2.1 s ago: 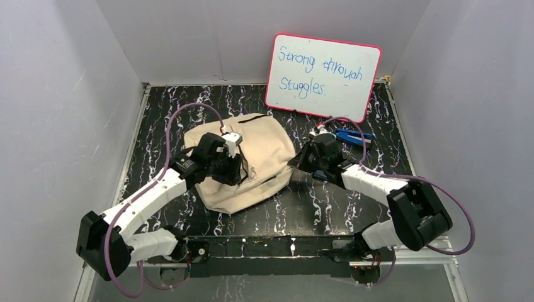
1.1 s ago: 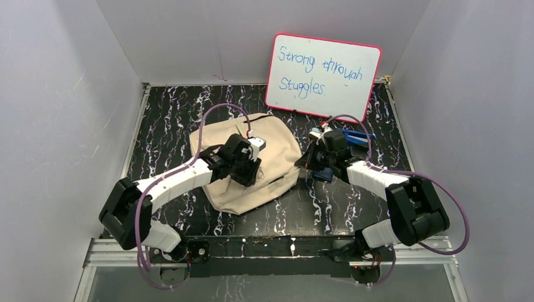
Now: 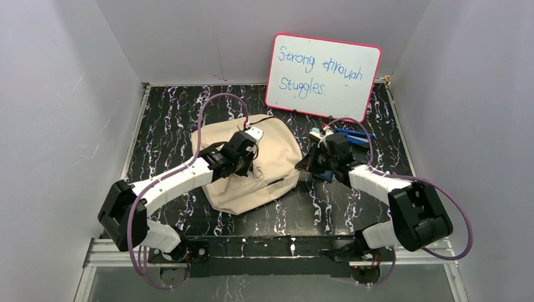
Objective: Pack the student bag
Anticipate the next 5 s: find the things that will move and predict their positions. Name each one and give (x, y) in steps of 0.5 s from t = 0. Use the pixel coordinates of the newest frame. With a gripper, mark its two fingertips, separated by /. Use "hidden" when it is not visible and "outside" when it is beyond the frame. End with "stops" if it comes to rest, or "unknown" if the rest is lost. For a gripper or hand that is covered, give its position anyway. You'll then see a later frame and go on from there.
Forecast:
robot's left gripper: (243, 166)/(244, 166) (243, 157)/(244, 157) (241, 155)/(243, 156) (241, 154)/(243, 155) (239, 150)/(241, 151) (245, 151)/(246, 151) (243, 168)/(250, 173) (245, 173)/(249, 177) (242, 171)/(243, 172) (242, 167)/(243, 168) (245, 162)/(247, 162)
robot's right gripper: (297, 166)/(297, 166) (301, 159)/(308, 160) (268, 174)/(277, 171) (248, 168)/(257, 164) (254, 169)/(256, 168) (256, 172)/(257, 172) (256, 172)/(256, 172) (256, 173)/(256, 173) (255, 175)/(260, 173) (254, 178)/(261, 176) (258, 175)/(258, 175)

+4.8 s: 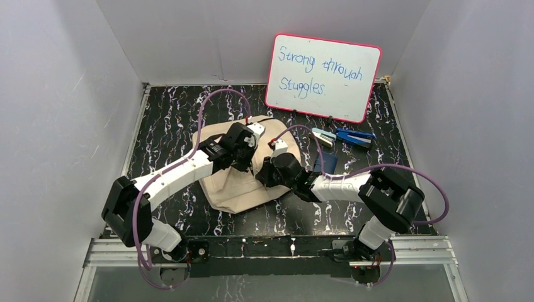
robot's left gripper: (246, 163)/(247, 164) (243, 156)/(244, 157) (243, 151)/(244, 152) (243, 149)/(244, 150) (241, 144)/(242, 145) (243, 155)/(244, 155) (250, 180)/(252, 181) (247, 182)/(249, 183) (241, 166)/(242, 167) (237, 158)/(239, 159) (242, 153)/(243, 154)
robot's right gripper: (257, 175)/(258, 175) (257, 172)/(257, 172) (257, 171)/(257, 171) (257, 170)/(257, 170) (256, 167)/(256, 167) (263, 172)/(263, 172) (269, 171)/(270, 170) (261, 173)/(264, 172) (257, 175)/(264, 173) (251, 177)/(260, 172) (257, 174)/(259, 174)

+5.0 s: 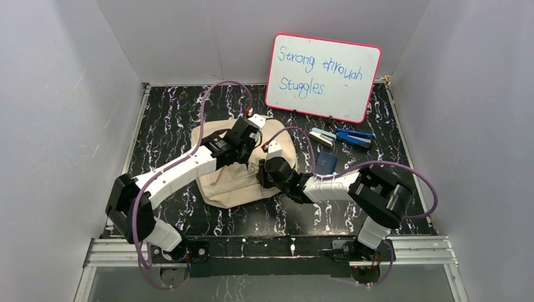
beige backpack: (243, 161) (243, 161) (243, 161) (243, 161) (244, 161) (249, 164) (255, 166) (260, 168) (265, 170) stops
robot's left gripper: (242, 153)/(243, 153) (240, 147)/(241, 148) (242, 146)/(243, 147) (243, 146)/(244, 147) (243, 146)/(245, 146) (246, 150)/(248, 150) (266, 163)/(267, 164) (270, 158)/(272, 159) (271, 153)/(273, 153) (273, 154)/(274, 155) (270, 160)/(271, 161)
robot's right gripper: (258, 175)/(260, 174) (263, 177)/(265, 177) (255, 173)/(263, 176) (266, 195)/(279, 204) (265, 188)/(275, 197) (283, 190)/(283, 190) (315, 180)/(315, 180) (314, 165)/(325, 171) (287, 173)/(298, 179) (284, 176)/(294, 182) (286, 175)/(286, 175)

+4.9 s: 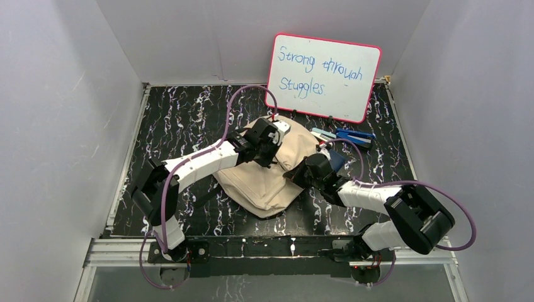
beige backpack: (266, 167) (265, 166) (264, 165) (265, 164) (265, 165) (265, 166) (264, 165) (250, 162) (238, 160) stops
robot's left gripper: (269, 161)/(271, 162) (266, 148)/(267, 149) (243, 131)/(244, 132) (235, 131)/(236, 132) (217, 122)/(229, 123) (206, 174)/(220, 166) (222, 176)/(224, 174) (199, 154)/(200, 153) (188, 142)/(198, 136) (190, 167)/(201, 159) (200, 162)/(201, 160)
robot's right gripper: (286, 174)/(286, 174) (287, 172)/(287, 172) (289, 173)/(289, 173) (292, 171)/(292, 171) (292, 175)/(292, 175) (283, 174)/(292, 176) (295, 166)/(307, 168) (303, 167)/(316, 169) (297, 151)/(313, 153) (278, 144)/(290, 146) (282, 159)/(282, 159)

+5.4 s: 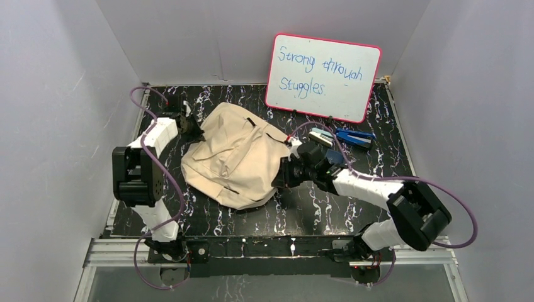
beige backpack: (234, 157) (235, 156) (235, 156) (234, 156) (235, 156) (240, 154) (281, 158) (260, 146) (249, 149) (243, 155) (238, 160)
robot's left gripper: (202, 140)/(204, 139) (193, 136)/(201, 132) (235, 158)/(246, 159) (266, 176)/(278, 184) (266, 178)/(269, 180) (263, 154)/(264, 155) (286, 126)/(288, 128) (232, 104)/(234, 105) (202, 114)/(203, 114) (170, 135)/(185, 136) (191, 144)/(208, 144)
robot's right gripper: (272, 183)/(274, 183) (283, 177)/(297, 175) (309, 163)/(326, 168) (321, 155)/(338, 162) (322, 156)/(338, 162) (326, 158)/(342, 165) (326, 161)/(342, 169) (324, 164)/(339, 172) (322, 164)/(337, 171) (312, 165)/(327, 171) (278, 179)/(292, 182)

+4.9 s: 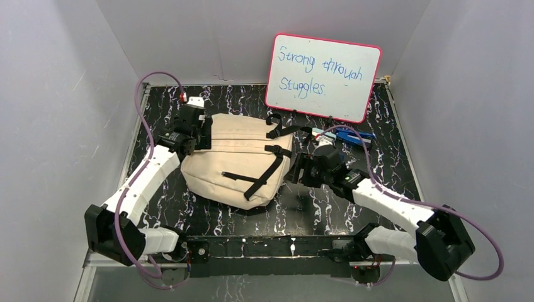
beige backpack: (238, 160) (238, 160) (238, 159) (231, 156) (221, 154) stops
robot's left gripper: (187, 141)/(204, 141) (196, 149)/(213, 149) (200, 168)/(216, 167) (213, 182)/(228, 178) (224, 181)/(240, 180) (214, 152)/(232, 152) (210, 152)/(228, 153) (208, 162)/(226, 161) (210, 177)/(227, 174) (210, 187)/(223, 182) (209, 186)/(222, 182)
robot's right gripper: (285, 177)/(299, 180) (274, 179)/(280, 181) (283, 171)/(283, 171) (270, 147)/(270, 147) (263, 129)/(273, 128) (276, 161)/(288, 165) (258, 180)/(268, 187) (253, 180)/(254, 180) (261, 183)/(266, 185) (243, 165)/(252, 161) (240, 170)/(251, 165)

